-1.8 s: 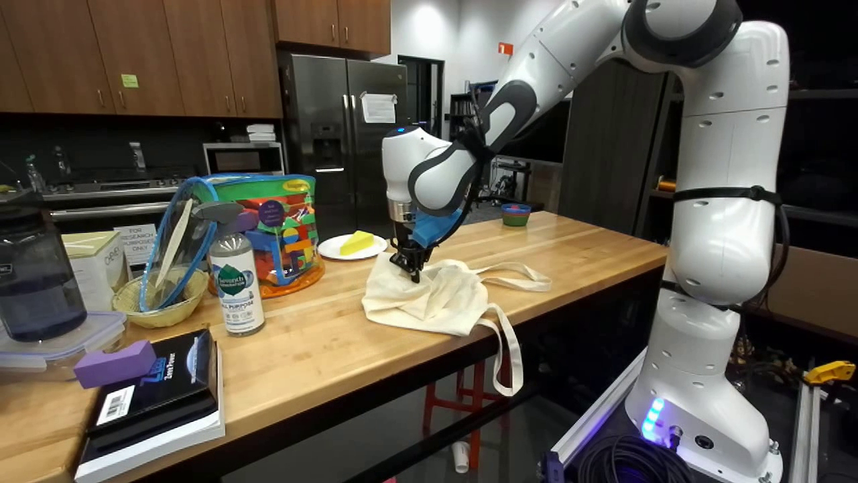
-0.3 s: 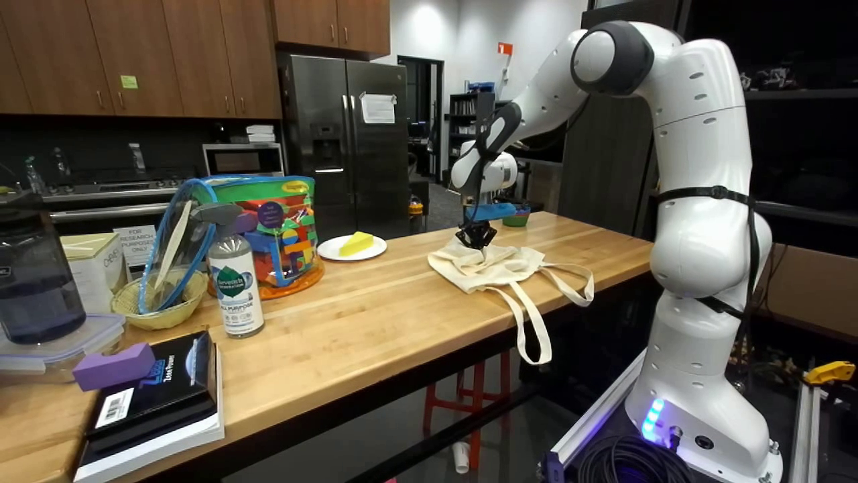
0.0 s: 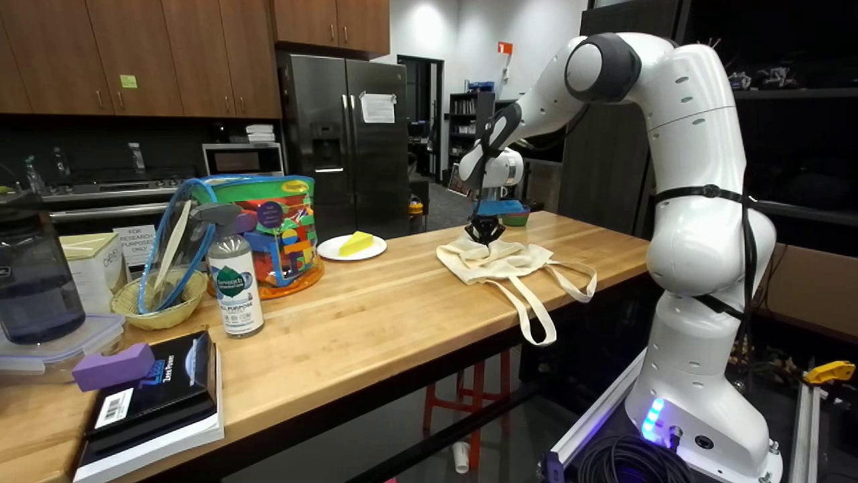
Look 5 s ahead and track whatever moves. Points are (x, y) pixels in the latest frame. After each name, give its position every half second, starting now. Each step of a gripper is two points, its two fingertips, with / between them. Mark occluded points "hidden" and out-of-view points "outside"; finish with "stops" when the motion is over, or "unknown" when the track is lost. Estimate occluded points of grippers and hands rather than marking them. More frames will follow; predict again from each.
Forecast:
cream canvas tote bag: (500, 264) (509, 261) (509, 261) (478, 266) (450, 271) (435, 276) (428, 283) (421, 290) (424, 285) (442, 276) (454, 266)
gripper: (485, 256)/(484, 256) (493, 253)/(493, 253) (497, 251)/(496, 251) (462, 255)/(462, 255) (428, 256)/(427, 256) (407, 256)/(407, 256) (391, 267)/(391, 267) (395, 277)/(394, 278) (402, 263)/(401, 263) (424, 250)/(423, 250) (439, 243)/(438, 243)

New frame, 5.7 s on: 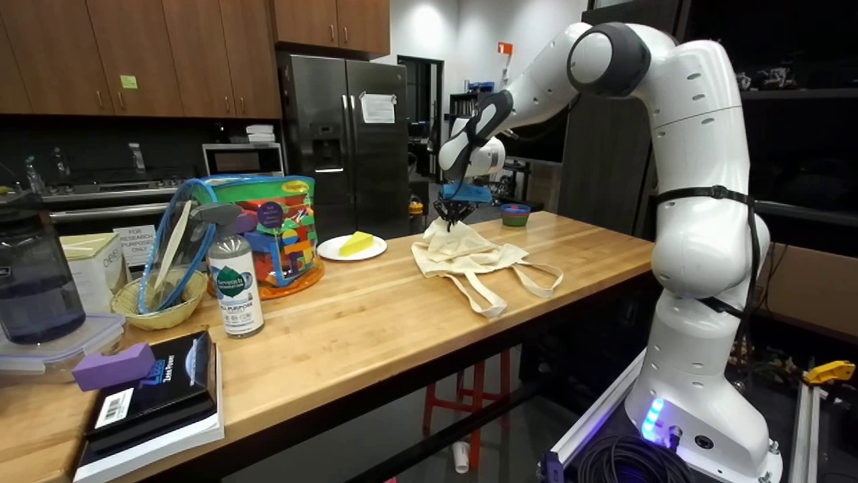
cream canvas tote bag: (468, 254) (479, 252) (495, 247) (494, 246) (474, 249) (453, 254) (440, 261) (441, 261) (460, 258) (480, 255) (485, 256)
gripper: (450, 230)/(449, 230) (472, 242)/(472, 242) (492, 240)/(491, 240) (493, 239)/(492, 238) (458, 232)/(457, 232) (429, 225)/(428, 225) (413, 231)/(413, 231) (415, 227)/(414, 227) (447, 222)/(446, 222) (472, 235)/(471, 235) (475, 242)/(475, 242)

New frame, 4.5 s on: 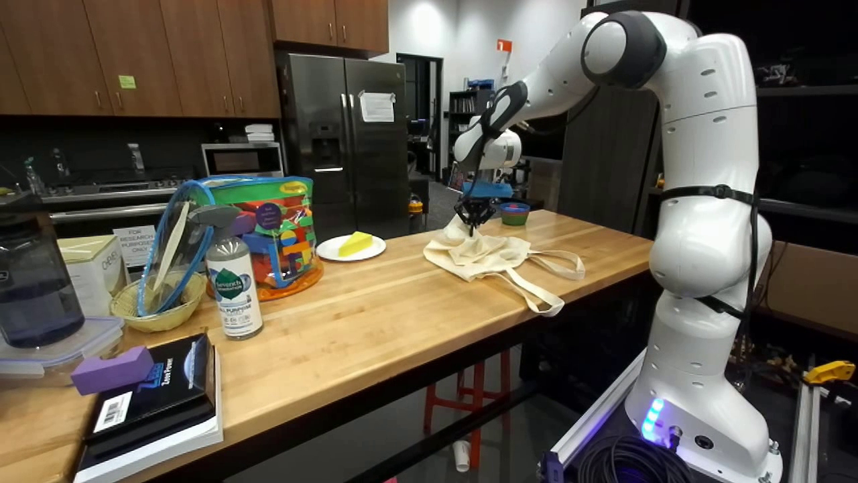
cream canvas tote bag: (481, 255) (485, 256) (487, 252) (498, 248) (499, 242) (479, 242) (460, 248) (449, 254) (440, 263) (437, 271) (439, 279)
gripper: (473, 236)/(472, 236) (475, 242)/(474, 242) (474, 234)/(474, 234) (489, 227)/(488, 227) (481, 215)/(480, 215) (456, 214)/(455, 214) (431, 224)/(430, 224) (423, 229)/(422, 229) (412, 244)/(412, 244) (402, 262)/(402, 262) (410, 281)/(409, 281)

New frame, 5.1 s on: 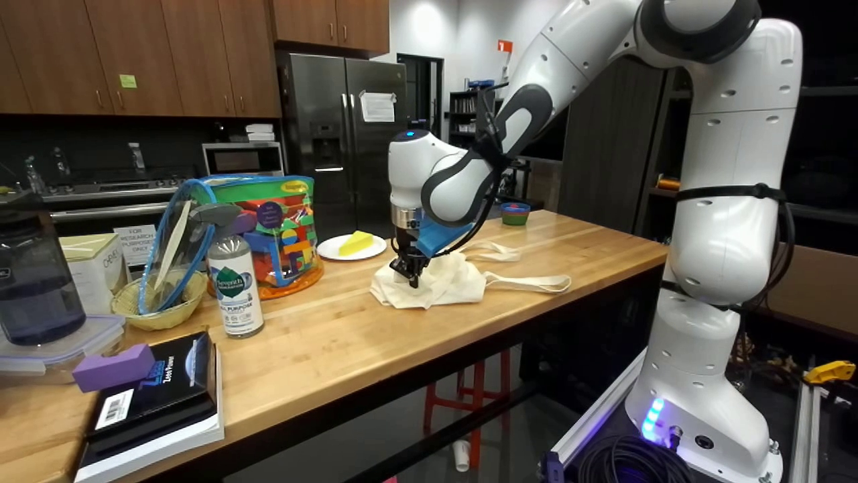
cream canvas tote bag: (440, 280) (447, 272) (455, 264) (469, 256) (479, 252) (474, 252) (465, 253) (455, 255) (446, 263) (437, 272) (429, 280)
gripper: (414, 285)/(414, 286) (422, 278)/(421, 278) (440, 251)/(439, 251) (459, 241)/(459, 241) (473, 241)/(472, 241) (476, 244)/(475, 244) (449, 242)/(448, 242) (427, 242)/(426, 242) (417, 248)/(417, 248) (408, 257)/(408, 258) (400, 275)/(399, 275)

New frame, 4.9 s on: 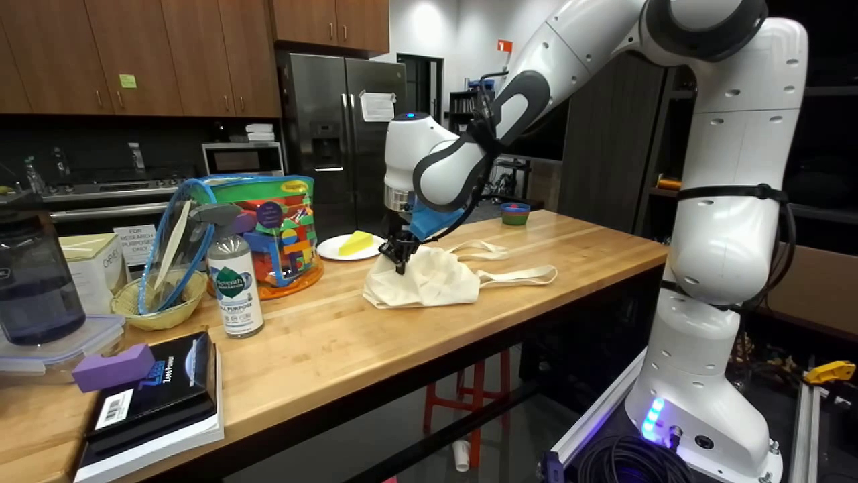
cream canvas tote bag: (429, 279) (427, 283) (425, 284) (428, 273) (437, 264) (444, 260) (447, 258) (445, 260) (443, 263) (443, 271) (443, 281)
gripper: (401, 272)/(400, 272) (398, 285)/(397, 285) (401, 272)/(400, 272) (412, 250)/(411, 251) (422, 234)/(421, 234) (425, 229)/(425, 229) (433, 226)/(433, 226) (428, 228)/(427, 228) (413, 242)/(412, 242) (412, 258)/(411, 258) (414, 281)/(413, 282)

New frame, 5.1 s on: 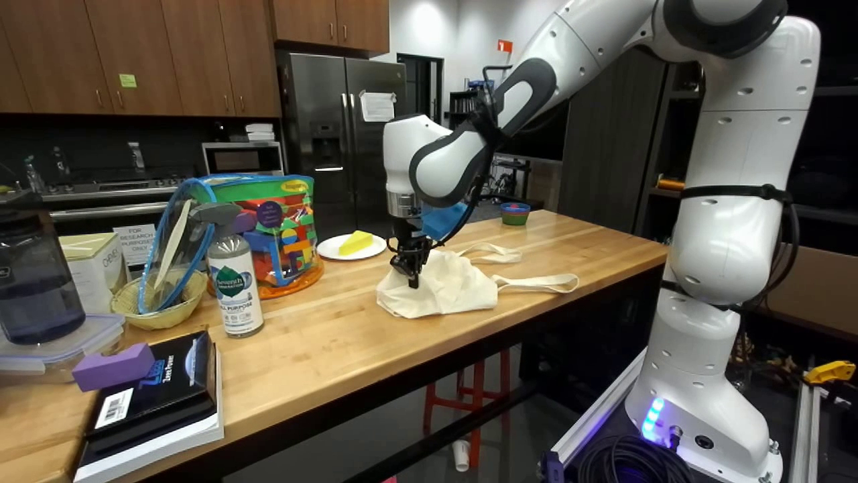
cream canvas tote bag: (444, 284) (437, 295) (413, 292) (394, 281) (399, 272) (426, 261) (442, 258) (449, 258) (455, 258) (460, 256) (464, 254)
gripper: (414, 287)/(414, 287) (405, 289)/(404, 290) (379, 258)/(378, 258) (367, 225)/(366, 226) (381, 212)/(380, 212) (409, 211)/(408, 211) (424, 216)/(423, 216) (440, 221)/(439, 221) (453, 225)/(452, 225) (463, 224)/(462, 224) (474, 222)/(473, 222)

